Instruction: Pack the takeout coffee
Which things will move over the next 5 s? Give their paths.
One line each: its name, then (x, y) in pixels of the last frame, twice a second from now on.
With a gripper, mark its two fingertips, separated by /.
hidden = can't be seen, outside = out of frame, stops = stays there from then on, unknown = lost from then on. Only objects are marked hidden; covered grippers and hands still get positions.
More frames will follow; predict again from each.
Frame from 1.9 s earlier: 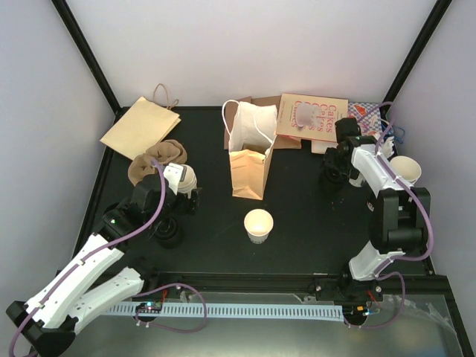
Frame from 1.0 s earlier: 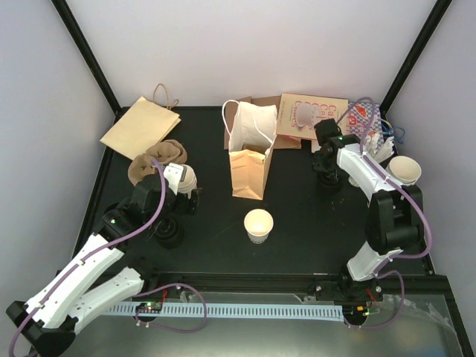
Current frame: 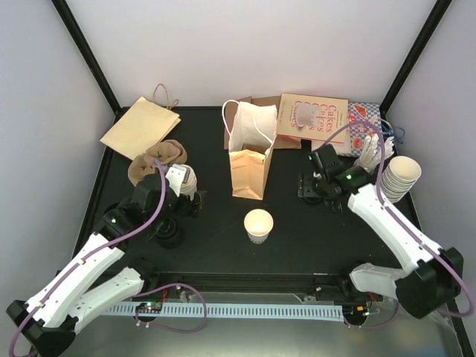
black cup lid: (312, 194) (294, 203) (277, 212) (260, 221) stops
robot's left gripper: (180, 184)/(206, 193) (206, 207)/(226, 211) (221, 216)/(233, 217) (228, 218)/(235, 218) (232, 219)/(238, 219) (233, 220)/(238, 220) (234, 221)/(238, 221) (236, 223)/(240, 223) (237, 223)/(241, 223) (238, 223)/(241, 223) (240, 220)/(244, 220)
robot's right gripper: (300, 185)/(323, 186) (281, 220)/(302, 215) (258, 229)/(277, 218) (251, 223)/(269, 211) (247, 222)/(265, 209) (250, 221)/(268, 208) (249, 222)/(267, 208) (246, 224)/(263, 210) stops

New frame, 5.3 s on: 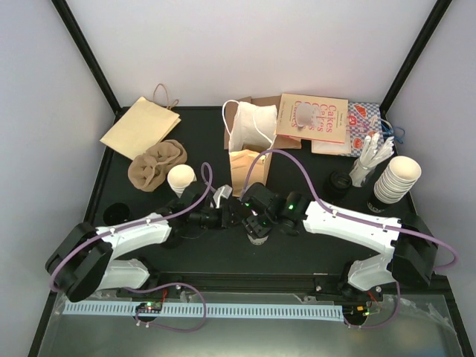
robot's left gripper: (242, 221)/(246, 220) (245, 216)/(252, 215) (248, 217)/(255, 216) (245, 216)/(256, 215) (243, 204)/(265, 215) (253, 210)/(274, 231) (249, 214)/(268, 234) stops
robot's right gripper: (245, 226)/(262, 213) (246, 227)/(263, 213) (246, 228)/(265, 212) (249, 223)/(273, 204) (269, 213)/(295, 203) (278, 211)/(301, 209) (279, 212)/(301, 211) (281, 212)/(302, 213) (278, 220)/(291, 222) (273, 221)/(283, 223) (271, 224)/(278, 226)

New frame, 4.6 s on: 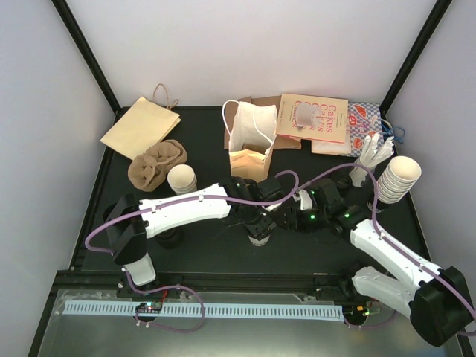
robot's right gripper: (273, 222)/(282, 223) (272, 224)/(277, 225) (276, 220)/(276, 220) (270, 219)/(270, 219) (266, 214)/(266, 214) (265, 213)/(265, 213) (271, 220)/(271, 220) (271, 229)/(271, 229) (269, 234)/(269, 234) (277, 225)/(277, 225) (288, 220)/(290, 220)

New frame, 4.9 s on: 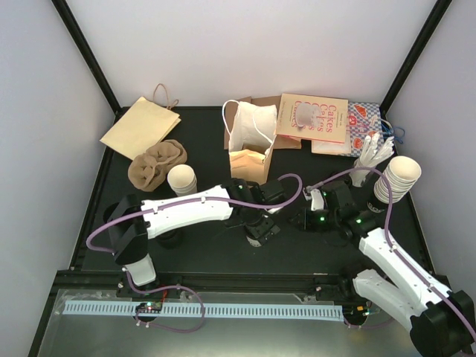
white paper cup: (258, 227) (258, 227) (258, 227) (258, 227) (258, 227) (258, 226) (259, 226) (264, 219) (278, 206) (290, 191) (298, 174)
black cup lid: (257, 224) (257, 224) (257, 224) (257, 224) (257, 224) (258, 224) (259, 223) (266, 216) (281, 203) (294, 189) (303, 172)
brown paper bag with white handles: (251, 151) (251, 151) (251, 151) (251, 151) (251, 151) (251, 151) (251, 151) (251, 151) (251, 151) (249, 153) (244, 164)
robot's left gripper: (251, 216)/(269, 237) (248, 204)/(269, 225) (193, 187)/(221, 197) (188, 187)/(215, 194) (186, 187)/(213, 193) (186, 188)/(213, 194) (182, 184)/(209, 187) (198, 169)/(223, 170) (218, 134)/(242, 133) (229, 139)/(230, 140) (220, 141)/(220, 141)
robot's right gripper: (287, 219)/(289, 220) (278, 219)/(295, 216) (256, 225)/(282, 211) (249, 233)/(273, 216) (247, 233)/(269, 216) (248, 233)/(267, 218) (251, 229)/(268, 216) (258, 220)/(276, 208) (277, 210)/(297, 200) (287, 192)/(310, 181) (298, 174)/(323, 165)

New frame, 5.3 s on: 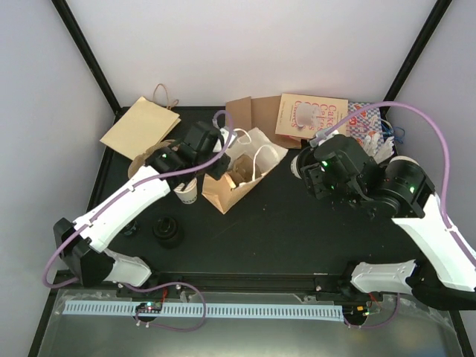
white paper cup: (303, 165) (293, 154) (276, 151) (261, 166) (252, 190) (255, 188) (257, 188) (251, 200) (247, 213) (248, 222) hidden
black cup lid: (308, 163) (301, 153) (285, 150) (269, 164) (260, 188) (263, 188) (265, 189) (256, 202) (250, 216) (249, 225) hidden
brown paper bag with white handles: (241, 170) (242, 170) (241, 168) (237, 173) (233, 180) (241, 190) (251, 193) (253, 199) (253, 213) (252, 225) (254, 231)
brown pulp cup carrier: (236, 177) (235, 175) (234, 170) (231, 168) (227, 172) (234, 186) (244, 199) (249, 198) (253, 203) (256, 212) hidden
robot's left gripper: (223, 157)/(223, 157) (222, 157)/(222, 157) (221, 152)/(221, 152) (222, 152)/(222, 152) (224, 159)/(224, 159) (228, 167)/(228, 167) (235, 171)/(235, 171) (240, 175)/(240, 175) (238, 186)/(238, 186) (243, 200)/(243, 201) (235, 185)/(246, 211)
robot's right gripper: (304, 171)/(329, 161) (300, 159)/(326, 149) (279, 159)/(302, 147) (265, 175)/(285, 161) (257, 197)/(273, 182) (259, 202)/(276, 186) (266, 197)/(283, 180) (255, 214)/(268, 193) (248, 229)/(257, 208) (249, 242)/(255, 220) (252, 245)/(257, 224)

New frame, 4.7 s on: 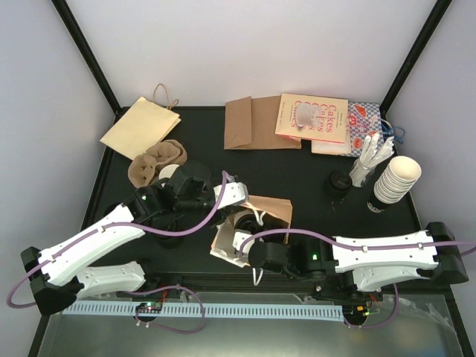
brown paper bag with white handles: (251, 230) (256, 231) (259, 232) (260, 232) (261, 232) (264, 232) (266, 233) (265, 232) (264, 229) (263, 226) (263, 224)
robot's left gripper: (243, 201)/(245, 208) (218, 159)/(235, 178) (225, 168)/(242, 172) (241, 176)/(254, 179) (252, 184)/(261, 185) (255, 190)/(260, 191) (255, 191)/(260, 192) (254, 192)/(259, 192) (254, 193)/(258, 193) (253, 194)/(257, 194) (242, 195)/(255, 194)
robot's right gripper: (250, 242)/(255, 221) (253, 246)/(257, 225) (255, 245)/(259, 224) (256, 244)/(259, 224) (257, 244)/(259, 224) (258, 241)/(259, 222) (256, 238)/(256, 219) (255, 231)/(255, 213) (254, 230)/(254, 212) (254, 228)/(254, 211) (256, 225)/(257, 204)

